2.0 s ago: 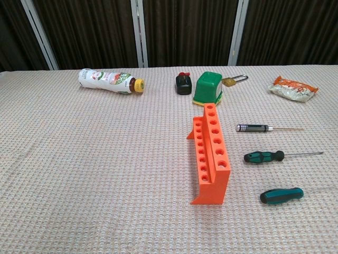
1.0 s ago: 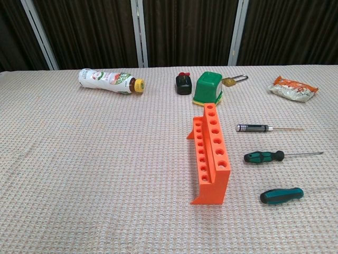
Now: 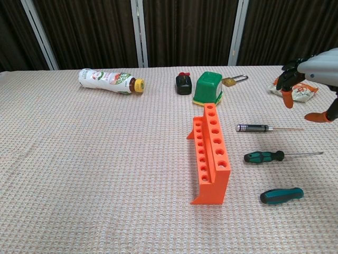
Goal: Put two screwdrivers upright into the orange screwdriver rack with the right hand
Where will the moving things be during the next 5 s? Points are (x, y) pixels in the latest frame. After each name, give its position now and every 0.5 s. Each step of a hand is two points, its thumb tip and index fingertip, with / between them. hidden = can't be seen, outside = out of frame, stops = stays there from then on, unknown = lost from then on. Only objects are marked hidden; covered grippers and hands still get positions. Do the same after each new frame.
green and black screwdriver: (276, 156) (276, 156) (276, 156) (276, 156) (276, 156) (275, 155) (275, 149) (262, 125) (248, 77) (245, 69) (231, 78)
right robot hand: (306, 117)/(290, 107) (286, 146)/(270, 135) (275, 160)/(259, 145) (266, 164)/(253, 150) (261, 165)/(250, 152) (259, 164)/(248, 153) (259, 154)/(249, 142) (254, 116)/(246, 101) (254, 53)/(246, 41) (254, 47)/(246, 32) (239, 61)/(231, 43)

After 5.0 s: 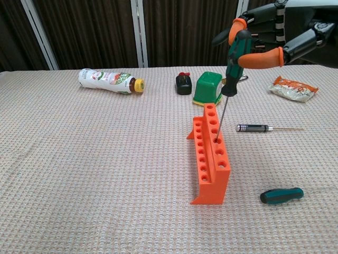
green and black screwdriver: (231, 78) (230, 91) (214, 116) (212, 126) (215, 132) (218, 133) stops
right robot hand: (239, 61)/(231, 43) (236, 74)/(227, 56) (216, 103)/(206, 85) (211, 114)/(202, 98) (215, 119)/(204, 102) (230, 103)/(210, 87) (264, 69)/(248, 60) (273, 98)/(262, 85) (251, 112)/(237, 100) (249, 124)/(236, 115) (257, 132)/(245, 122)

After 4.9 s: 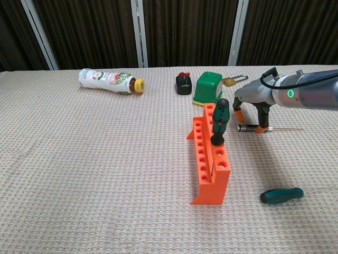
slim gray metal screwdriver: (263, 128) (265, 130) (265, 131) (265, 131) (262, 128) (259, 113) (257, 68) (246, 55) (235, 58) (227, 64) (225, 76)
right robot hand: (256, 131)/(243, 122) (261, 133)/(250, 125) (261, 135)/(252, 127) (261, 137)/(253, 130) (259, 134)/(253, 126) (255, 116)/(252, 104) (257, 64)/(254, 53) (247, 50)/(242, 41) (236, 53)/(231, 44) (228, 60)/(223, 50) (225, 72)/(221, 61)

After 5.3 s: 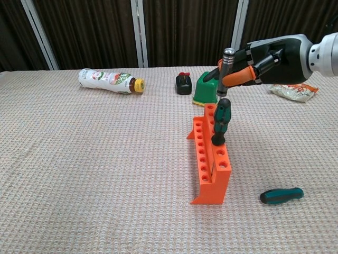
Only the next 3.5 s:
slim gray metal screwdriver: (223, 84) (218, 95) (214, 108) (213, 112) stops
right robot hand: (223, 81)/(220, 69) (218, 93)/(214, 80) (216, 96)/(211, 86) (220, 95)/(211, 87) (225, 95)/(212, 86) (238, 81)/(223, 75) (297, 61)/(286, 49) outside

